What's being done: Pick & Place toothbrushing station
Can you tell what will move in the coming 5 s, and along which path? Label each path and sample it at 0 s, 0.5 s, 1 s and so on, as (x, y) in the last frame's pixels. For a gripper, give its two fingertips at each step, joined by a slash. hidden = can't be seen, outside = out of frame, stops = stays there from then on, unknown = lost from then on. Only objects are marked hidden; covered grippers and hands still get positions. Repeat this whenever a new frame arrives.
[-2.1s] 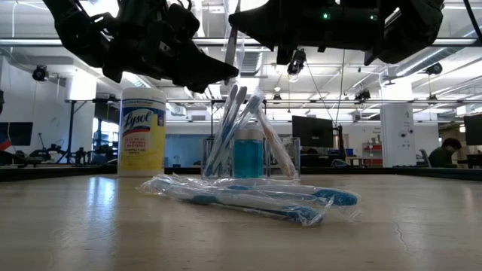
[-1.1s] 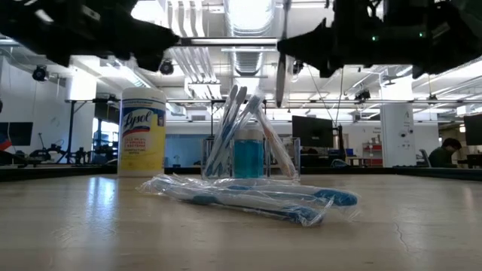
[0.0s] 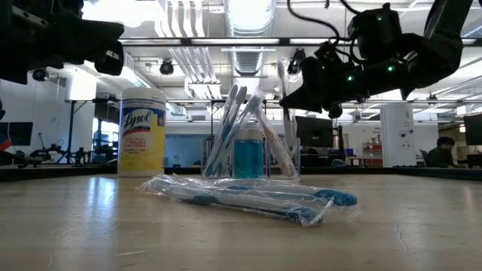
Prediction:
wrapped grey toothbrush: (287, 109) (278, 128) (280, 132) stops
robot's left gripper: (124, 29)/(123, 29) (124, 31)/(124, 30) (124, 32)/(123, 31) (125, 32)/(123, 31) (122, 41)/(122, 41) (119, 43)/(119, 42) (113, 44)/(113, 44) stops
robot's right gripper: (280, 102)/(280, 103) (271, 121)/(271, 122) (272, 127)/(275, 128) (270, 102)/(280, 108) (305, 39)/(305, 43) (337, 29)/(337, 29) (350, 39)/(350, 39) (371, 38)/(371, 39) (374, 55)/(374, 56) (361, 78)/(361, 78) (311, 42)/(311, 42)

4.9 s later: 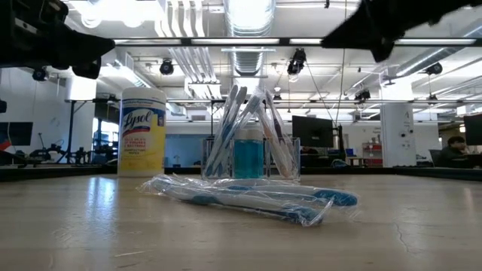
wrapped blue toothbrush: (283, 192) (283, 192) (283, 192) (283, 192) (291, 192) (277, 160) (235, 8) (240, 28) (247, 32) (244, 29) (241, 29)
robot's left gripper: (113, 47)/(112, 46) (113, 47)/(112, 46) (112, 47)/(111, 45) (112, 50)/(110, 49) (112, 52)/(110, 51) (112, 54)/(110, 53) (109, 64)/(107, 63) (109, 61)/(108, 60) (112, 41)/(112, 40) (136, 19)/(135, 18) (174, 17)/(160, 2)
robot's right gripper: (321, 45)/(321, 46) (283, 58)/(283, 58) (235, 99)/(246, 103) (222, 167)/(245, 165) (265, 205)/(279, 197) (276, 170)/(278, 169) (214, 0)/(215, 2) (233, 30)/(234, 31) (243, 26)/(242, 27) (237, 19)/(237, 20) (235, 28)/(235, 29)

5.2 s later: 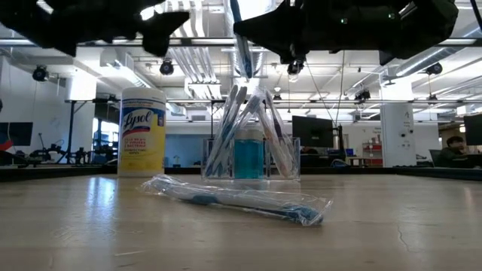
wrapped blue toothbrush: (240, 29) (240, 31) (238, 30) (235, 28) (208, 20) (162, 28) (154, 45) (152, 60) (177, 70) (206, 88) (211, 117)
robot's left gripper: (188, 14)/outside (232, 16)/outside (248, 21)/(241, 5) (243, 5)/(242, 3) outside (169, 11)/(168, 10) (155, 46)/(154, 45) (158, 49)/(157, 48) (183, 63)/(183, 62) (212, 83)/(213, 83) (217, 111)/(219, 110)
robot's right gripper: (235, 28)/(235, 29) (235, 31)/(235, 32) (235, 32)/(235, 33) (235, 31)/(236, 33) (234, 34)/(239, 42) (235, 24)/(236, 34) outside outside (363, 3)/(363, 3) stops

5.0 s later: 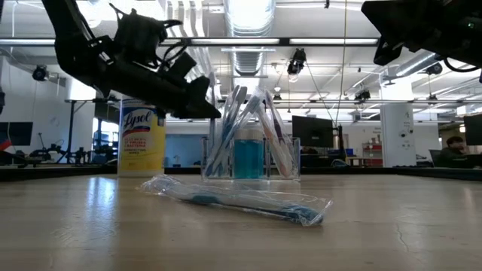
wrapped blue toothbrush: (212, 119) (213, 131) stops
robot's left gripper: (217, 112)/(219, 112) (219, 128)/(221, 128) (216, 127)/(223, 126) (205, 107)/(216, 105) (182, 56)/(181, 52) (132, 29)/(132, 28) (124, 55)/(124, 55) (117, 62)/(117, 62) (114, 68)/(114, 68) (110, 66)/(110, 66) (110, 66)/(109, 66)
robot's right gripper: (362, 6)/(362, 6) (362, 6)/(362, 7) (362, 8)/(361, 8) (361, 9)/(361, 9) (361, 9)/(361, 9) (361, 10)/(361, 10) (360, 12)/(359, 12) (360, 12)/(359, 12) (359, 15)/(358, 15) (357, 20)/(357, 20) (377, 18)/(377, 18)

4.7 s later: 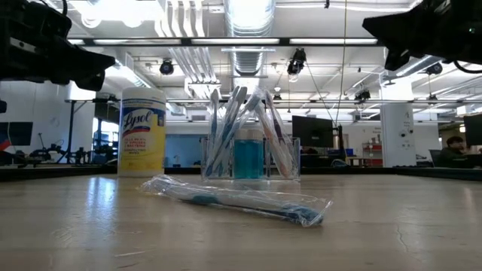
wrapped blue toothbrush: (236, 201) (236, 201) (236, 201) (236, 201) (236, 201) (236, 201) (236, 201) (239, 200) (242, 199) (252, 196) (252, 196)
robot's right gripper: (363, 21)/(362, 22) (381, 31)/(381, 32) (376, 57)/(376, 57) (371, 86)/(371, 86) (363, 99)/(363, 100) (318, 56)/(319, 56) (255, 66)/(255, 66) (204, 161)/(216, 167) (202, 194)/(228, 196) (220, 204)/(239, 201) (199, 128)/(221, 135)

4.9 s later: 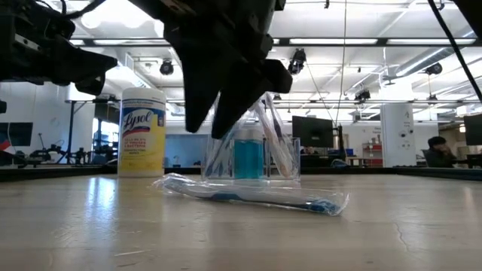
wrapped blue toothbrush: (252, 196) (252, 196) (224, 169) (195, 143) (193, 38) (207, 20) (224, 28) (231, 30) (230, 32) (230, 35) (229, 31)
robot's left gripper: (115, 70)/(114, 70) (115, 71)/(114, 70) (115, 71)/(114, 71) (115, 71)/(114, 70) (113, 67)/(112, 66) (106, 29)/(104, 28) (129, 31)/(128, 29) (168, 22)/(159, 9) (208, 15)/outside (231, 16)/outside (236, 2)/outside
robot's right gripper: (191, 126)/(213, 134) (227, 168)/(248, 170) (232, 211)/(251, 211) (207, 175)/(208, 175) outside (225, 12)/(225, 13) (230, 20)/(230, 21) (225, 13)/(225, 14) (225, 19)/(225, 20) (225, 20)/(226, 22) (226, 23)/(226, 24)

